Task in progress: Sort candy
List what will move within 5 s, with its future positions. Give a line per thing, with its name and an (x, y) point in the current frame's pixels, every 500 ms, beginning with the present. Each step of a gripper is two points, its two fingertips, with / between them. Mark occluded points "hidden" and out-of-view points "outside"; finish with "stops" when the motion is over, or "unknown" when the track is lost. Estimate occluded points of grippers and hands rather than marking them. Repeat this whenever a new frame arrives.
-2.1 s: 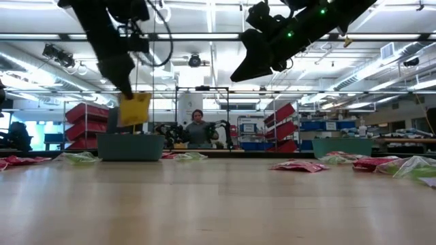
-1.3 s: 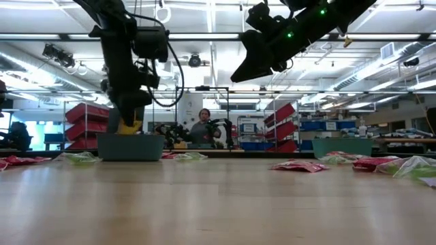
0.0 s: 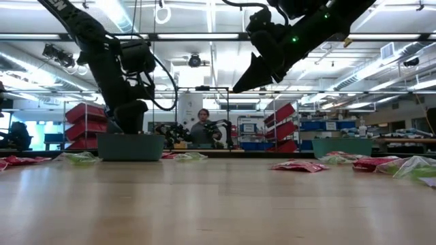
yellow and pink candy packet: (433, 182) (433, 182) (433, 182) (433, 182) hidden (392, 177) (386, 178) (386, 177) (388, 177) (388, 175) (344, 155)
clear packet of green candy: (422, 169) (422, 169) (422, 169) (420, 169) (401, 168) (387, 167) stops
red candy packet: (376, 163) (376, 163) (376, 163) (376, 163) (368, 162) (360, 160) stops
robot's left gripper: (137, 143)/(137, 143) (151, 102)/(151, 102) (156, 86)/(156, 86) (156, 86)/(156, 86) (155, 86)/(155, 86) (155, 87)/(155, 87) (152, 90)/(152, 90) (150, 92)/(150, 92) (150, 93)/(150, 93) (149, 95)/(149, 95) (153, 92)/(153, 92)
robot's right gripper: (235, 91)/(235, 91) (271, 93)/(272, 96) (424, 97)/(401, 118) outside outside (395, 157)/(391, 157) (358, 145)/(344, 149) (371, 160)/(357, 163) (362, 159)/(360, 160) (385, 168)/(362, 171) (367, 175)/(365, 175)

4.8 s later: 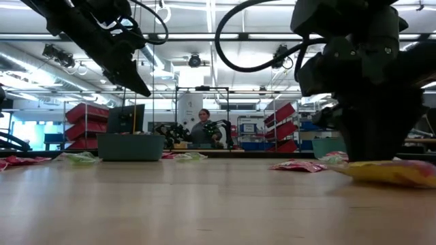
yellow and pink candy packet: (388, 173) (293, 135) (222, 92) (208, 80) (199, 79) (178, 93) (150, 116) (139, 128) (135, 131) hidden hidden
robot's left gripper: (149, 95)/(149, 95) (168, 73)/(168, 73) (184, 79)/(183, 71) (197, 81)/(194, 63) (197, 74)/(196, 69) (174, 84)/(174, 84) (144, 109)/(144, 109) (132, 124)/(133, 123) (130, 111)/(134, 110) (142, 119)/(142, 119) (139, 133)/(139, 133)
robot's right gripper: (383, 179)/(368, 180) (310, 141)/(310, 141) (241, 86)/(241, 86) (230, 79)/(230, 79) (225, 75)/(225, 75) (230, 78)/(231, 77) (232, 82)/(234, 79) (232, 82)/(234, 80) (232, 82)/(234, 80) (234, 103)/(234, 103) (233, 112)/(233, 112)

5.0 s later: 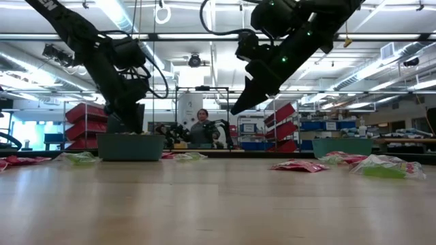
red candy packet: (340, 156) (340, 156) (340, 156) (340, 156) (344, 156) (336, 156) (335, 156) (336, 156) (337, 155) (311, 128) (332, 130)
robot's left gripper: (140, 133)/(140, 133) (155, 103)/(155, 103) (171, 82)/(171, 82) (168, 86)/(168, 86) (166, 88)/(166, 88) (166, 88)/(166, 88) (163, 92)/(163, 92) stops
robot's right gripper: (233, 112)/(233, 112) (241, 120)/(241, 120) (308, 144)/(310, 142) (323, 148)/(324, 142) (336, 157)/(336, 154) (310, 136)/(310, 136) (322, 144)/(321, 141) (332, 154)/(331, 151) (332, 155)/(332, 155) (307, 124)/(307, 124) (326, 126)/(326, 126)

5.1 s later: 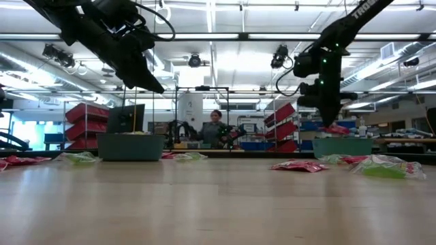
red candy packet: (360, 160) (360, 160) (360, 160) (360, 160) (360, 160) (360, 160) (360, 160) (352, 158) (341, 155) (337, 154) (337, 154)
green plastic bin: (343, 148) (338, 148) (328, 148) stops
robot's left gripper: (163, 92)/(163, 92) (163, 91)/(163, 91) (163, 92)/(163, 92) (162, 93)/(162, 93) (160, 94)/(160, 94) (162, 93)/(162, 93) (170, 87)/(170, 87) (169, 83)/(169, 83) (169, 80)/(169, 80) (169, 82)/(169, 82) (168, 84)/(168, 84)
robot's right gripper: (327, 127)/(327, 127) (319, 138)/(319, 138) (311, 137)/(311, 137) (304, 139)/(307, 138) (315, 122)/(315, 122) (359, 140)/(357, 136) (377, 157)/(370, 150) (378, 154)/(377, 153) (339, 106)/(339, 106) (325, 108)/(325, 107) (346, 133)/(342, 127)

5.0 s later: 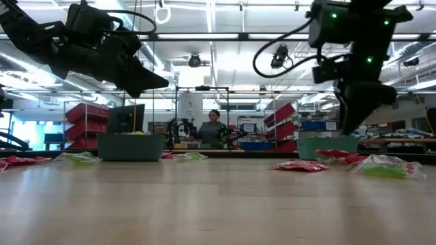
red candy packet: (337, 154) (337, 154) (334, 153) (323, 155) (314, 156) (305, 158) (298, 154) (287, 139) (324, 120) (334, 135) hidden
robot's left gripper: (168, 84)/(168, 84) (168, 84)/(168, 84) (168, 84)/(168, 84) (168, 84)/(168, 84) (168, 84)/(168, 84) (167, 87)/(167, 87) (166, 91)/(166, 91) stops
robot's right gripper: (347, 134)/(343, 129) (355, 150)/(351, 143) (350, 155)/(348, 149) (325, 134)/(325, 134) (296, 106)/(297, 106) (308, 161)/(303, 152) (303, 160)/(302, 159) (288, 135)/(288, 135) (320, 117)/(320, 117) (331, 135)/(331, 135) (326, 141)/(329, 140)

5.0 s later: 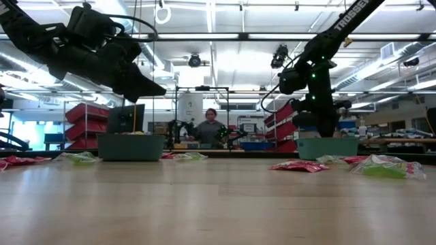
red candy packet: (168, 155) (168, 155) (168, 155) (168, 155) (168, 155) (167, 155) (168, 148) (201, 103) (226, 56) (238, 26) (239, 23)
robot's left gripper: (165, 93)/(165, 93) (167, 96)/(167, 96) (170, 115)/(170, 115) (173, 137)/(176, 137) (165, 147)/(172, 149) (165, 154)/(170, 156) (172, 144)/(172, 144) (205, 96)/(205, 96) (236, 42)/(236, 42) (240, 23)/(240, 23) (239, 20)/(239, 20)
robot's right gripper: (326, 141)/(329, 140) (308, 128)/(308, 128) (260, 112)/(260, 112) (259, 109)/(259, 109) (258, 109)/(258, 109) (257, 108)/(257, 108) (258, 108)/(258, 108) (239, 100)/(239, 100) (236, 63)/(240, 62) (238, 37)/(246, 34) (243, 34)/(244, 34)

